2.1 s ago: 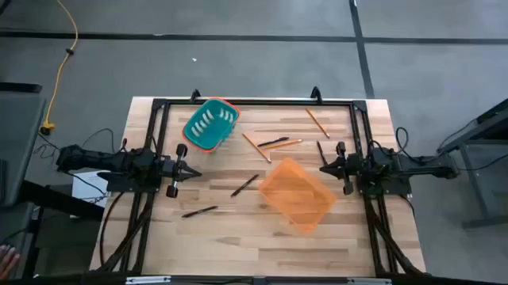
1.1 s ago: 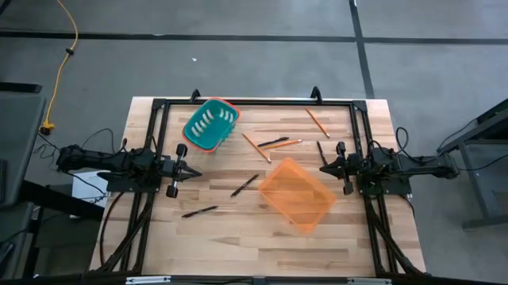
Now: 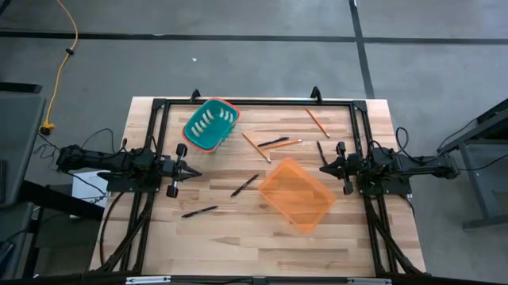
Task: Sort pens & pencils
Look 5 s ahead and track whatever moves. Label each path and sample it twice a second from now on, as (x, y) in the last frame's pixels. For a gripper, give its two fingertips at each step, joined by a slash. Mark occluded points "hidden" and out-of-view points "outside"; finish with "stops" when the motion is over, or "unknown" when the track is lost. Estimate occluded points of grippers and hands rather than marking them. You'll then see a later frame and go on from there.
robot's left gripper: (202, 176)/(202, 176) (202, 176)/(202, 176) (202, 176)/(202, 176) (202, 175)/(202, 175) (194, 175)/(194, 175) (195, 169)/(195, 169) (201, 166)/(201, 166) (210, 166)/(210, 167) (225, 166)/(225, 171) (239, 167)/(239, 174) (226, 179)/(228, 186)

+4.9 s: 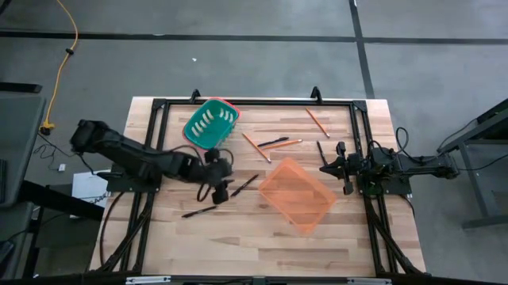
black pen: (199, 211) (199, 211) hidden hidden hidden hidden hidden hidden hidden hidden (211, 120)
robot's left gripper: (232, 174)/(233, 181) (197, 198)/(199, 204) (195, 210)/(198, 216) (197, 210)/(199, 216) (198, 212)/(199, 215) (198, 214)/(198, 214) (199, 208)/(199, 209) (206, 198)/(206, 199) (214, 168)/(215, 169) (217, 138)/(217, 139) (211, 116)/(211, 117)

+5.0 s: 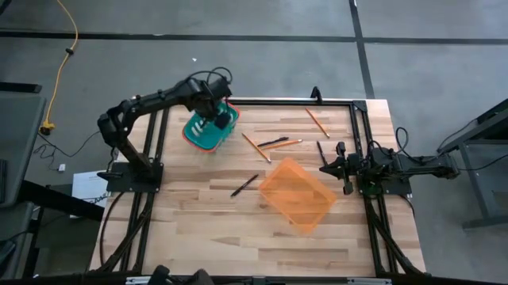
black pen: (211, 120) (210, 127) (210, 130) (211, 131) hidden (211, 134) stops
robot's left gripper: (211, 116)/(211, 117) (207, 125)/(208, 125) (209, 127)/(210, 128) (209, 129)/(211, 130) (207, 124)/(212, 128) (219, 119)/(223, 122) (236, 152)/(239, 156) (243, 181)/(245, 186) (243, 184)/(246, 189) stops

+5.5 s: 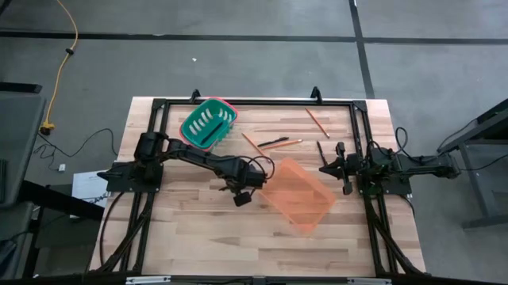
black pen: (235, 184) (231, 169) (221, 140) (208, 126) (206, 128) (207, 132) stops
robot's left gripper: (236, 184)/(237, 184) (232, 166)/(232, 166) (223, 138)/(224, 139) (210, 125)/(210, 126) (206, 127)/(207, 128) (204, 119)/(209, 124) (220, 106)/(222, 110) (236, 128)/(237, 131) (238, 124)/(239, 126) (240, 112)/(241, 114) (243, 114)/(244, 117)
robot's right gripper: (319, 170)/(319, 170) (319, 170)/(319, 170) (319, 170)/(319, 170) (319, 170)/(319, 170) (319, 170)/(319, 170) (319, 170)/(319, 170) (319, 170)/(319, 170) (323, 153)/(323, 153) (316, 138)/(316, 138) (320, 120)/(320, 120) (309, 121)/(309, 121)

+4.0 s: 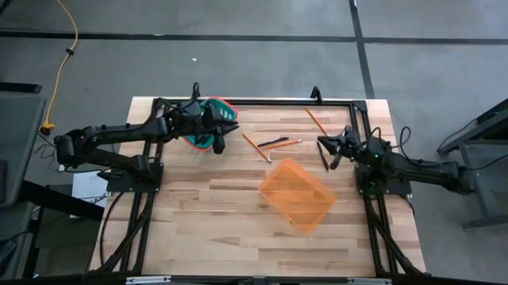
orange pencil: (317, 123) (317, 123) (317, 123) (317, 123) (317, 123) (317, 123) (317, 123) (317, 123) (318, 123) (320, 124) (314, 137)
robot's left gripper: (238, 124)/(239, 126) (240, 112)/(241, 114) (243, 114)/(244, 117) (244, 122)/(244, 124) (242, 127)/(242, 127) (238, 134)/(238, 134) (230, 130)/(230, 130) stops
robot's right gripper: (316, 138)/(316, 138) (320, 120)/(320, 120) (309, 121)/(309, 121) (307, 126)/(310, 124) (310, 122)/(315, 118) (312, 117)/(317, 114) (314, 117)/(319, 114) (312, 121)/(317, 118) (314, 121)/(316, 120) (317, 123)/(317, 123) (312, 125)/(312, 125)

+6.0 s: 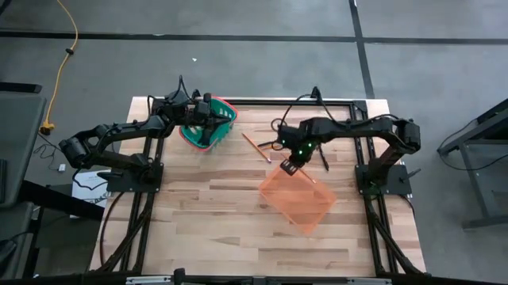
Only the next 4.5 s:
orange pencil: (298, 168) (298, 185) (298, 196) stops
robot's right gripper: (295, 167)/(295, 167) (295, 185)/(295, 185) (291, 191)/(291, 191) (290, 193)/(293, 189) (287, 179)/(290, 174) (273, 150)/(275, 146) (278, 146)/(278, 141) (277, 145)/(276, 140) (278, 147)/(277, 142) (282, 147)/(281, 144)

